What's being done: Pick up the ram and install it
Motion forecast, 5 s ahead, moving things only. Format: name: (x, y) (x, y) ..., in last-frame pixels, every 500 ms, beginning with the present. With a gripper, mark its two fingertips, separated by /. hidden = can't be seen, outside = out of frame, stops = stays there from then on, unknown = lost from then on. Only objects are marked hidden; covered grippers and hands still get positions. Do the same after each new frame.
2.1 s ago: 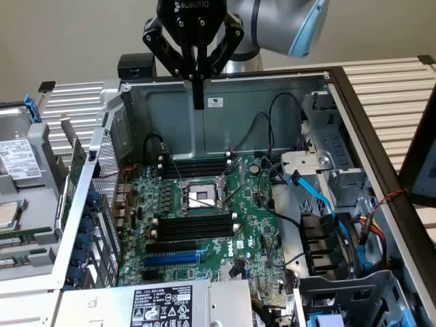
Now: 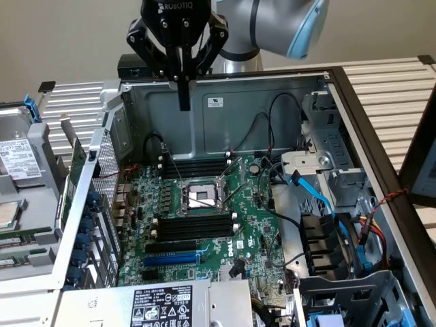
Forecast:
black Robotiq gripper: (183, 110)/(188, 110) (167, 112)/(172, 112) (151, 114)/(156, 114) (135, 117)/(140, 116) (119, 119)/(124, 118) (103, 121)/(108, 120) (86, 123)/(92, 123) (70, 126)/(75, 125) (54, 128)/(59, 127) (37, 130)/(43, 129) (19, 133)/(24, 132)

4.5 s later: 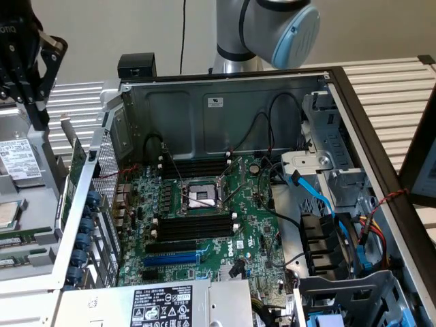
black Robotiq gripper: (37, 130)/(43, 129) (19, 133)/(24, 132) (1, 136)/(5, 135) outside outside outside outside outside outside outside outside

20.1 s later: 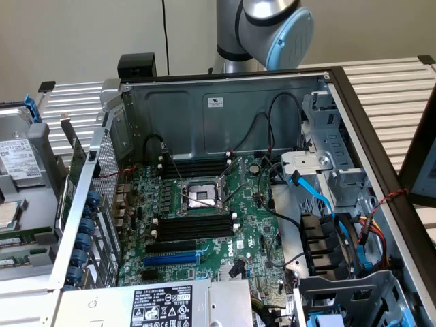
black Robotiq gripper: outside (0, 226)/(5, 209) (1, 230)/(6, 212) (3, 236)/(8, 218) (6, 242)/(11, 225) (10, 249)/(13, 232) (12, 253)/(16, 237) (15, 257)/(18, 240) (16, 260)/(20, 243) (18, 261)/(21, 246) (20, 259)/(22, 248)

